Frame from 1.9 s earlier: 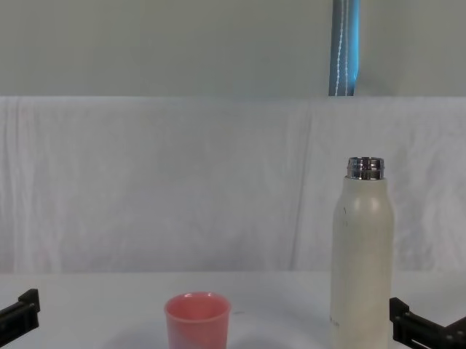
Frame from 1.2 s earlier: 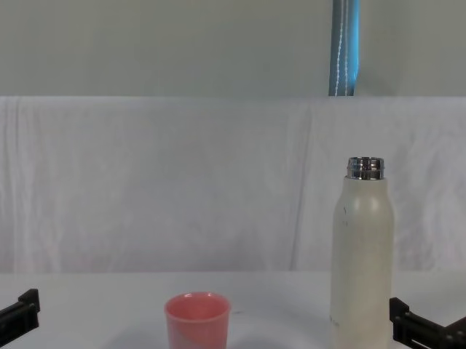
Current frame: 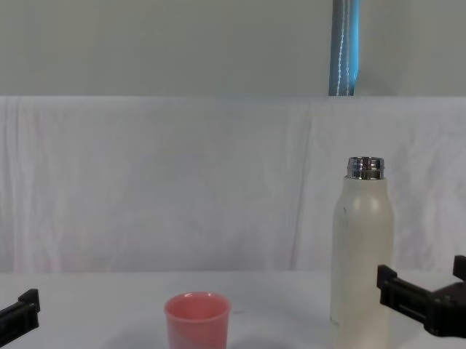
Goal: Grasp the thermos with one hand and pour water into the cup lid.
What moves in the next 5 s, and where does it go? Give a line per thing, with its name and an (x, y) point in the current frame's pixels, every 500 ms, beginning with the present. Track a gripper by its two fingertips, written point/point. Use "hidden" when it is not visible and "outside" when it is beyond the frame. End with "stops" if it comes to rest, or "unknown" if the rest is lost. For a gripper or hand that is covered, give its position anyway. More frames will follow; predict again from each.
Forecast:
robot's right gripper: (382, 266)/(456, 259) (364, 239)/(432, 230) (344, 225)/(406, 214) (347, 206)/(408, 202) (345, 199)/(405, 197) (336, 196)/(395, 195) (337, 203)/(395, 202) (335, 211)/(393, 210) (335, 217)/(394, 214) (337, 221)/(395, 219) (335, 221)/(392, 220)

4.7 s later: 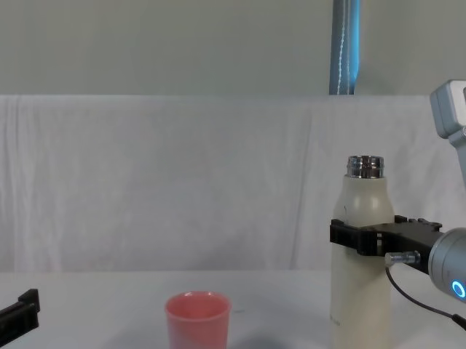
cream thermos bottle: (363, 261) (363, 261) (363, 260) (363, 260) (363, 260) (366, 249) (367, 222) (353, 210) (320, 220) (308, 226) (303, 234)
robot's right gripper: (336, 220)/(393, 218) (334, 223)/(391, 223) (335, 223)/(389, 223) (335, 224)/(389, 223) (335, 224)/(389, 223) (334, 213)/(388, 212) (338, 190)/(391, 175) (315, 196)/(364, 163) (281, 219)/(323, 172) (269, 234)/(303, 182) (273, 245)/(303, 190)

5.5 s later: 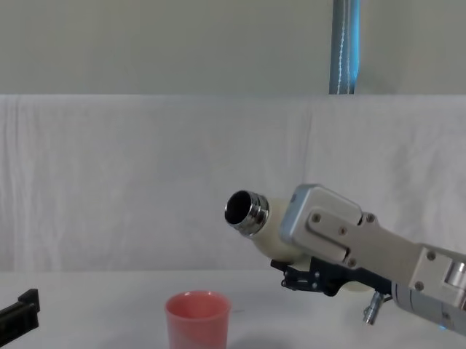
cream thermos bottle: (301, 244) (299, 246) (293, 251) (290, 247) (288, 243) (286, 239) (285, 237) stops
robot's right gripper: (271, 258)/(297, 200) (270, 264)/(290, 205) (262, 274)/(281, 214) (263, 273)/(279, 214) (261, 267)/(274, 209) (257, 266)/(268, 207) (256, 266)/(265, 206) (258, 265)/(266, 206) stops

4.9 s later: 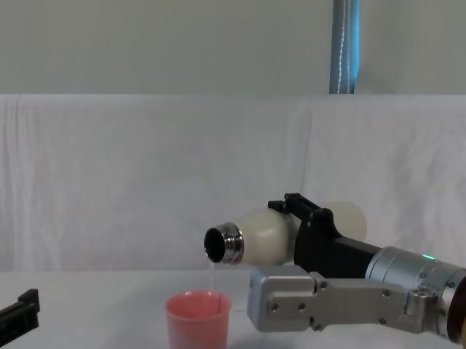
cream thermos bottle: (287, 233) (288, 233) (288, 233) (289, 234) (291, 234) (291, 234) (291, 233) (291, 234) (293, 239) (311, 239) (338, 227)
robot's right gripper: (260, 263)/(267, 205) (261, 263)/(268, 205) (262, 263)/(269, 205) (263, 263)/(270, 205) (264, 264)/(270, 206) (264, 265)/(270, 206) (264, 264)/(270, 205) (264, 264)/(272, 206) (257, 271)/(270, 210) (278, 256)/(301, 198) (298, 226)/(336, 179)

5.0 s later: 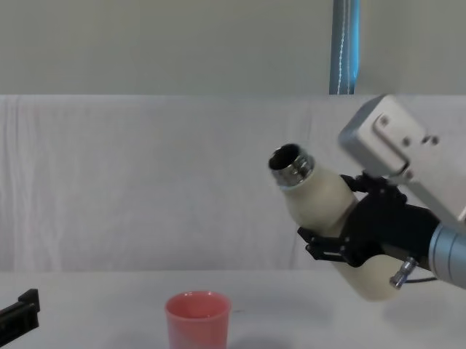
cream thermos bottle: (338, 227) (368, 225) (372, 229) (364, 234) (356, 241) (351, 249) (347, 253) (346, 257) (345, 259) (347, 260) (349, 261)
robot's right gripper: (298, 226)/(336, 179) (329, 209)/(377, 181) (339, 198)/(391, 186) (335, 198)/(387, 193) (326, 204)/(379, 201) (322, 213)/(374, 210) (317, 217)/(369, 214) (316, 222)/(368, 218) (316, 224)/(367, 220) (318, 225)/(370, 221) (319, 226)/(371, 222)

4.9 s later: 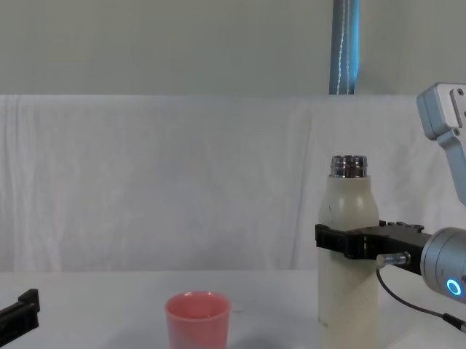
robot's right gripper: (319, 225)/(371, 222) (319, 226)/(371, 222) (319, 226)/(373, 222) (318, 225)/(373, 222) (318, 228)/(372, 226) (323, 232)/(378, 229) (326, 239)/(381, 235) (340, 246)/(397, 242) (367, 243)/(427, 238) (376, 218)/(443, 215) (359, 237)/(423, 234)

